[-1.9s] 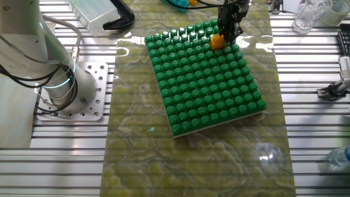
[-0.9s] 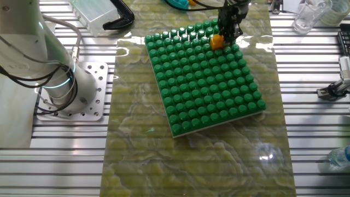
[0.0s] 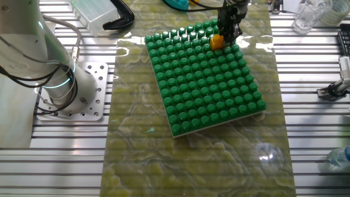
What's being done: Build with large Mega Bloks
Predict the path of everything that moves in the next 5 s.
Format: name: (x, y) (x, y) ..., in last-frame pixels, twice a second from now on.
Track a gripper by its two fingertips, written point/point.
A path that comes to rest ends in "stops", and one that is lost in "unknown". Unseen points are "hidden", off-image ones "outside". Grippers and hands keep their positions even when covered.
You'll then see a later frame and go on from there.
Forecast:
gripper: (222, 37)/(224, 43) (222, 38)/(224, 44) (221, 38)/(224, 44) (221, 36)/(225, 45) (220, 31)/(227, 45) (220, 28)/(227, 45) (222, 33)/(225, 39) (223, 37)/(223, 37) stops

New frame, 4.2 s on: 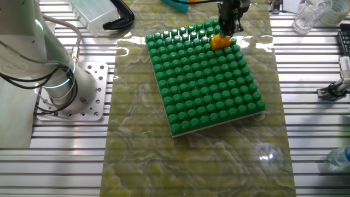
gripper: (222, 36)/(222, 36) (222, 36)/(222, 36) (221, 31)/(221, 31) (220, 24)/(220, 24) (219, 15)/(219, 15) (219, 16)/(219, 16) (218, 16)/(218, 16) (216, 16)/(216, 16) stops

